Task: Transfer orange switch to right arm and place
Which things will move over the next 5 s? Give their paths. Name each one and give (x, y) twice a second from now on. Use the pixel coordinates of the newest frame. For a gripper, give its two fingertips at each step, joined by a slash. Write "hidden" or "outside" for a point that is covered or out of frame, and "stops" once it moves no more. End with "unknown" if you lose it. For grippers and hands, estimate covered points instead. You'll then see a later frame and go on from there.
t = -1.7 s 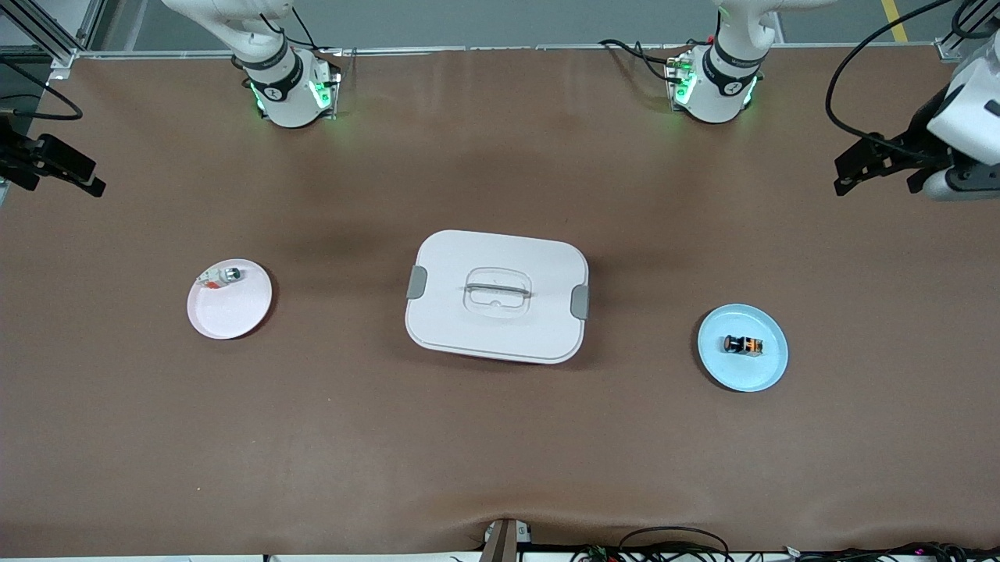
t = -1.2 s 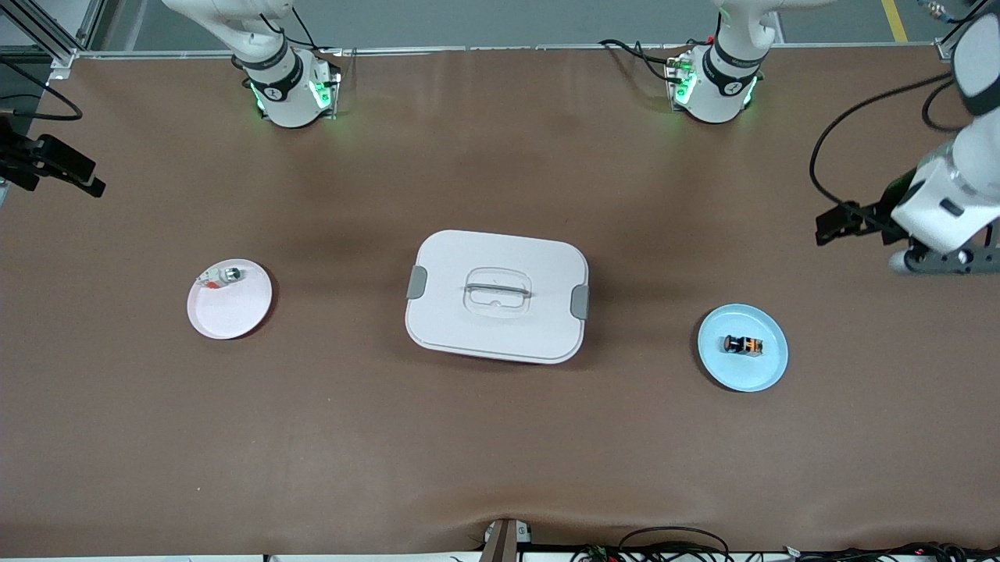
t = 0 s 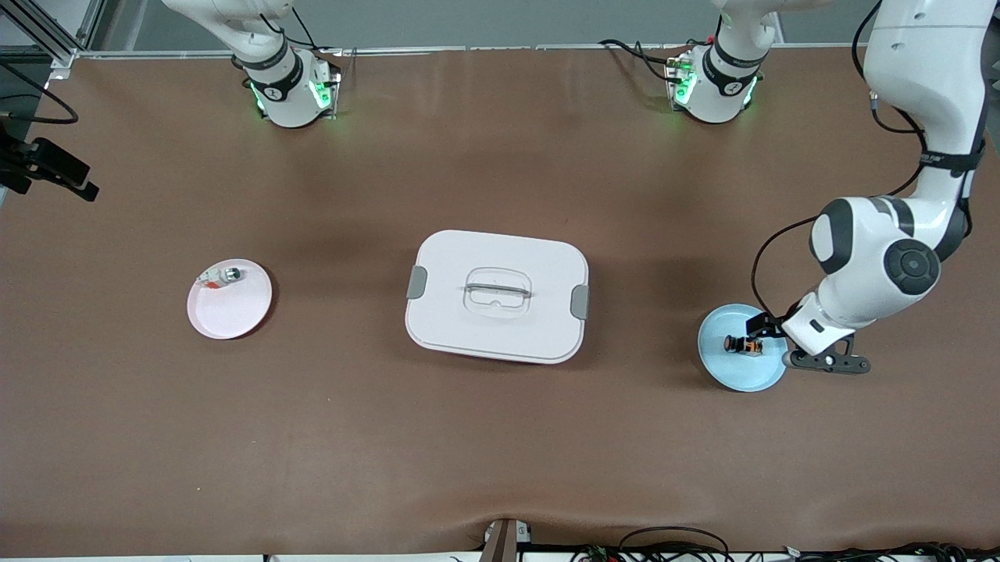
orange and black switch: (744, 345) (744, 345) (744, 345) (744, 345) (742, 340) (714, 333) (651, 322) (568, 290) (498, 259) (452, 232) (429, 221)
robot's left gripper: (753, 338)/(798, 343) (736, 341)/(779, 346) (726, 344)/(768, 349) (726, 348)/(757, 352) (728, 348)/(761, 353) (707, 340)/(742, 339) (642, 329)/(673, 316) (557, 296)/(582, 271) (486, 265)/(503, 232) (435, 258)/(444, 221) (420, 246)/(426, 208)
robot's right gripper: (30, 189)/(93, 195) (30, 189)/(93, 195) (30, 188)/(93, 195) (30, 188)/(93, 195) (33, 186)/(96, 193) (45, 203)/(102, 212) (65, 223)/(118, 233) (82, 231)/(134, 239) (168, 245)/(206, 245) (258, 258)/(285, 253) (303, 242)/(328, 235)

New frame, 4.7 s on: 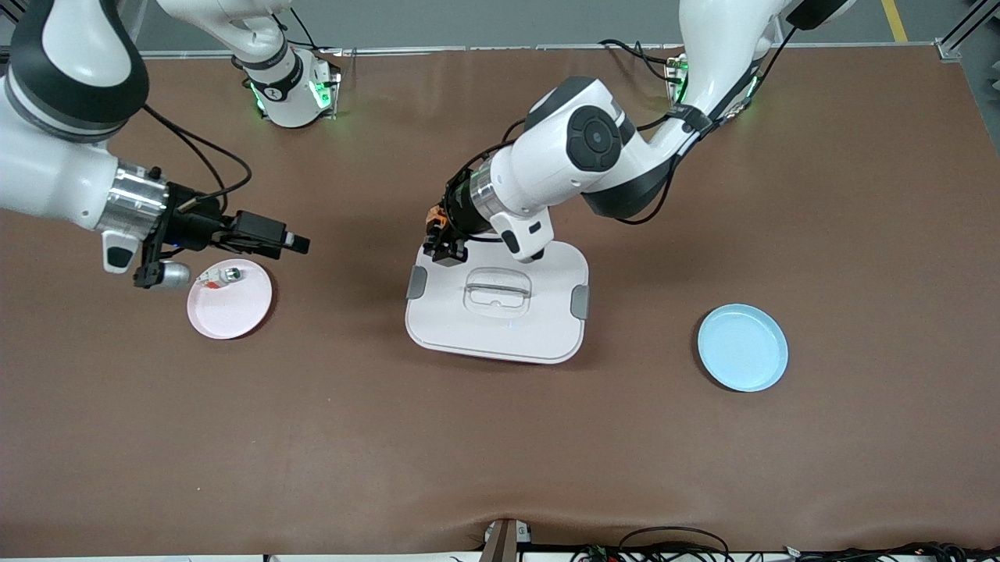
orange and black switch: (437, 223) (426, 221) (419, 224) (417, 227) (417, 228) (417, 229) (417, 232) (417, 236) (416, 248) (389, 254) (324, 259)
robot's left gripper: (428, 252)/(435, 214) (419, 250)/(423, 212) (411, 253)/(415, 215) (409, 257)/(413, 220) (408, 258)/(411, 220) (408, 258)/(412, 221) (409, 260)/(413, 223) (410, 261)/(413, 222) (414, 269)/(418, 218) (506, 307)/(509, 251) (600, 319)/(623, 271)
robot's right gripper: (281, 253)/(308, 248) (318, 233)/(343, 226) (358, 223)/(384, 217) (385, 221)/(414, 215) (392, 227)/(421, 222) (397, 229)/(425, 224) (414, 228)/(427, 226) (415, 228)/(427, 226) (414, 231)/(426, 226) (382, 243)/(397, 234) (314, 256)/(328, 241)

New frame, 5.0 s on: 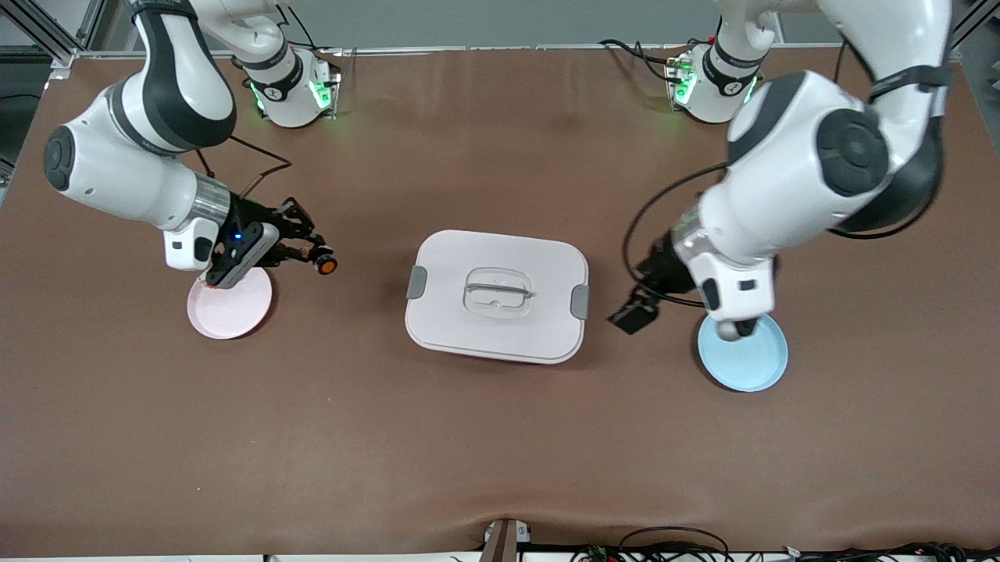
orange and black switch: (320, 259) (280, 262) (256, 269) (237, 275) (216, 280) (208, 286) (220, 294) (230, 300) stops
robot's left gripper: (609, 319)/(634, 272) (758, 327)/(796, 289) (817, 316)/(868, 286) (853, 284)/(918, 270) (860, 229)/(926, 219) (853, 215)/(920, 206) stops
robot's right gripper: (309, 256)/(324, 242) (257, 267)/(270, 249) (236, 278)/(246, 259) (219, 286)/(227, 268) (194, 288)/(203, 271) (191, 294)/(200, 278) (204, 305)/(213, 289) (214, 310)/(222, 294) (219, 312)/(227, 297) (220, 312)/(228, 296) (212, 322)/(229, 287)

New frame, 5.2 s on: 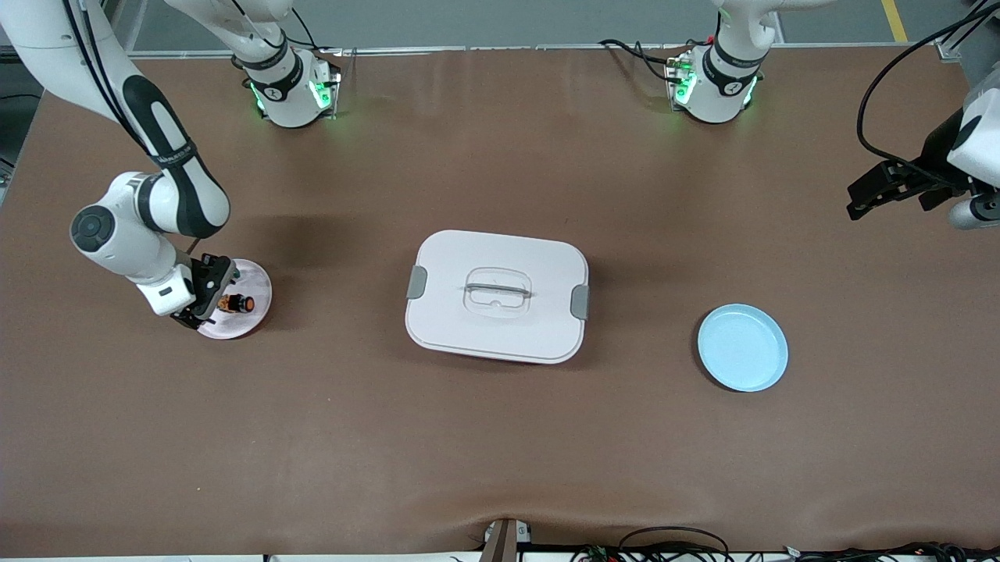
robot's right gripper: (209, 320)/(228, 284) (187, 303)/(214, 268) (163, 272)/(201, 246) (141, 246)/(184, 225) (115, 218)/(164, 208) (107, 213)/(162, 209) (94, 218)/(151, 216) (70, 207)/(129, 207) (74, 199)/(132, 209) (68, 191)/(125, 200) (57, 190)/(116, 194)

